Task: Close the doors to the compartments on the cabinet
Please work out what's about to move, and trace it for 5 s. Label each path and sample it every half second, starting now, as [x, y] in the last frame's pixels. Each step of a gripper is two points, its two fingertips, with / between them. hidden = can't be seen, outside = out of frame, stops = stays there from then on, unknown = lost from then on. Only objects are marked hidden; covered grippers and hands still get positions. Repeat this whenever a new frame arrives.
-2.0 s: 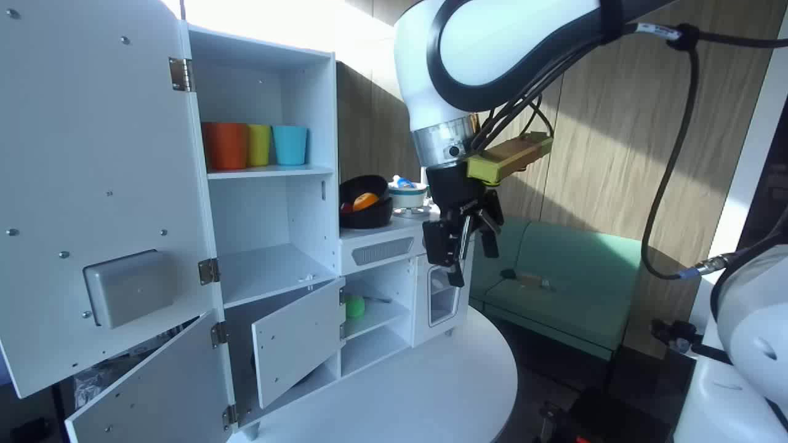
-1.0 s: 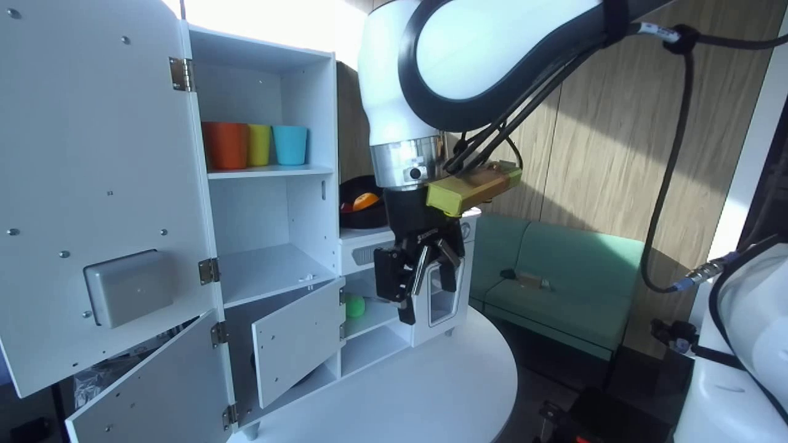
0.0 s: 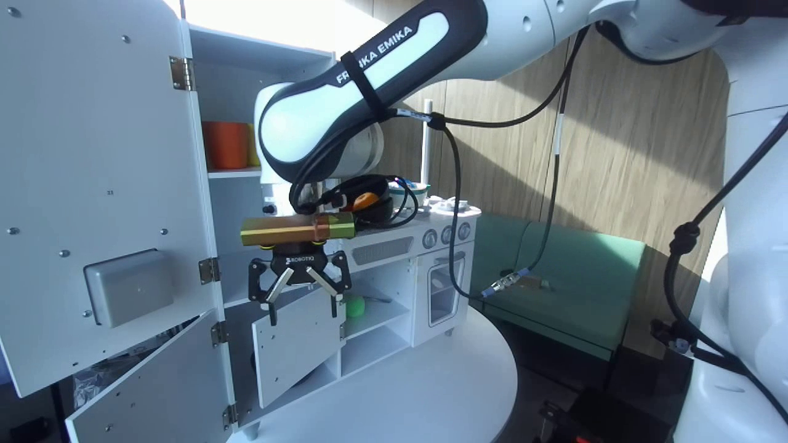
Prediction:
small white cupboard door: [299, 342] [299, 342] [299, 342] [311, 346] [323, 349] [354, 346] [383, 331] [391, 322] [382, 333] [359, 344] [323, 339]
gripper: [334, 314]/[279, 322] [303, 310]/[254, 305] [309, 324]/[267, 313] [311, 336]/[271, 325] [344, 325]/[304, 321] [393, 314]/[353, 319] [441, 311]/[405, 318] [453, 282]/[419, 288] [438, 289]/[401, 293] [400, 302]/[359, 303] [355, 311]/[310, 302]

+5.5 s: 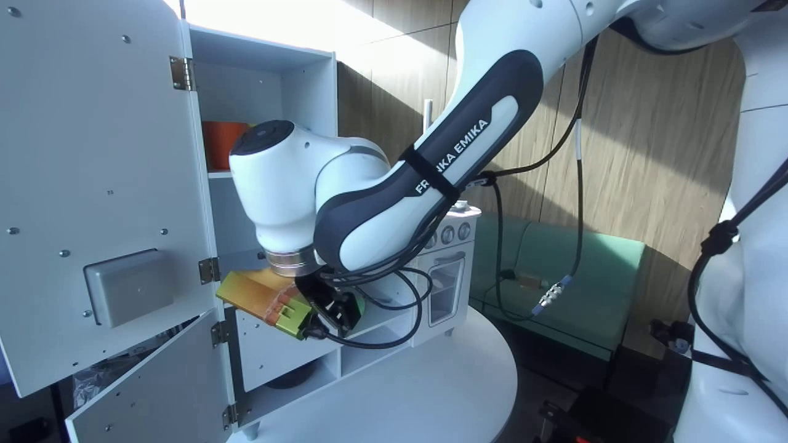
small white cupboard door: [289, 335] [296, 339] [300, 343] [300, 343] [301, 343] [331, 339] [370, 326] [392, 321] stops
gripper: [344, 329]/[304, 311] [348, 333]/[312, 313] [341, 324]/[307, 303] [308, 311]/[278, 285] [307, 345]/[275, 321] [362, 331]/[331, 314] [397, 299]/[365, 291] [412, 254]/[381, 248] [400, 262]/[365, 254] [386, 278]/[349, 271] [409, 320]/[372, 323]

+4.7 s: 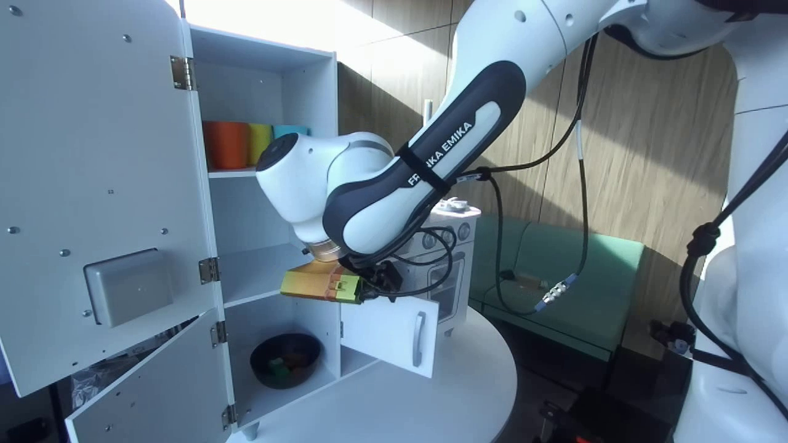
small white cupboard door: [389, 326] [390, 319] [392, 313] [386, 307] [381, 302] stops
gripper: [393, 297]/[355, 293] [424, 327]/[389, 331] [452, 302]/[421, 304] [448, 310]/[422, 303] [428, 315]/[406, 299] [422, 310]/[401, 288] [434, 310]/[406, 291] [415, 297]/[375, 287] [375, 292]/[325, 285] [366, 294]/[313, 290] [319, 286]/[260, 276]

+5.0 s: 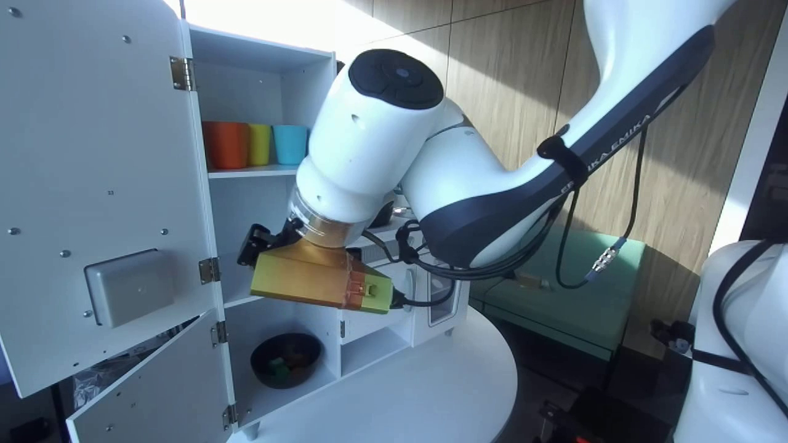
gripper: [319, 286]/[260, 276] [231, 294]/[158, 286] [197, 354]/[113, 357] [165, 343]/[74, 343] [175, 375]/[91, 383] [193, 363]/[119, 373] [238, 326]/[174, 341] [227, 315]/[159, 327] [178, 368]/[91, 386] [149, 401]/[52, 427] [184, 371]/[106, 388]

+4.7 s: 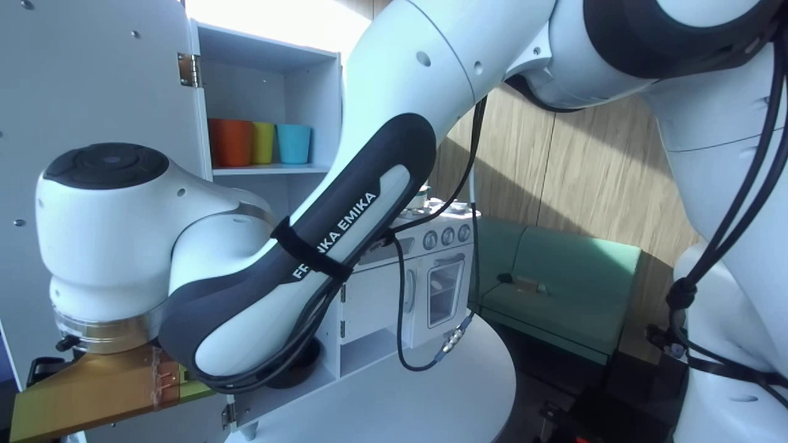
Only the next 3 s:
white toy freezer door: [158, 412] [161, 415] [191, 419] [252, 402] [285, 372] [284, 361] [281, 357]
gripper: [166, 390]/[77, 412] [198, 364]/[125, 381] [239, 350]/[174, 371] [294, 325]/[243, 348] [341, 303]/[304, 331] [340, 259]/[309, 288] [312, 242]/[266, 262]

